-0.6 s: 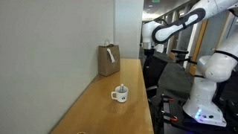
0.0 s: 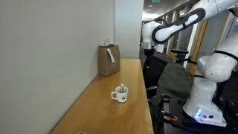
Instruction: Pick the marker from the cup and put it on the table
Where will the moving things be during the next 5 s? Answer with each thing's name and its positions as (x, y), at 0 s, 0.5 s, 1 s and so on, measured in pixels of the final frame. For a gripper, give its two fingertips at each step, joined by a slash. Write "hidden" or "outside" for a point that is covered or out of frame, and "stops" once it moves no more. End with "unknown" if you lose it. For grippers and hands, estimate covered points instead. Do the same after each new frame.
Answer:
gripper: (150, 65)/(148, 70) (148, 66)/(147, 70) (135, 70)/(138, 76) (123, 75)/(129, 81) (120, 81)/(129, 84) (120, 84)/(129, 85) (119, 87)/(127, 88) (119, 89)/(126, 89) (117, 89)/(124, 90) (118, 91)/(124, 91) (119, 92)/(121, 92)

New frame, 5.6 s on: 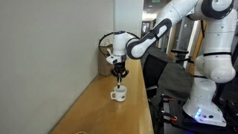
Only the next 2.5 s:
white marker with black cap: (119, 81) (121, 72) (118, 74) (118, 78) (118, 82) (118, 85)
gripper: (118, 81)/(120, 81) (121, 70)/(123, 71) (119, 73)/(120, 74) (117, 77)/(118, 79) (117, 69)/(118, 74) (124, 65)/(124, 70)

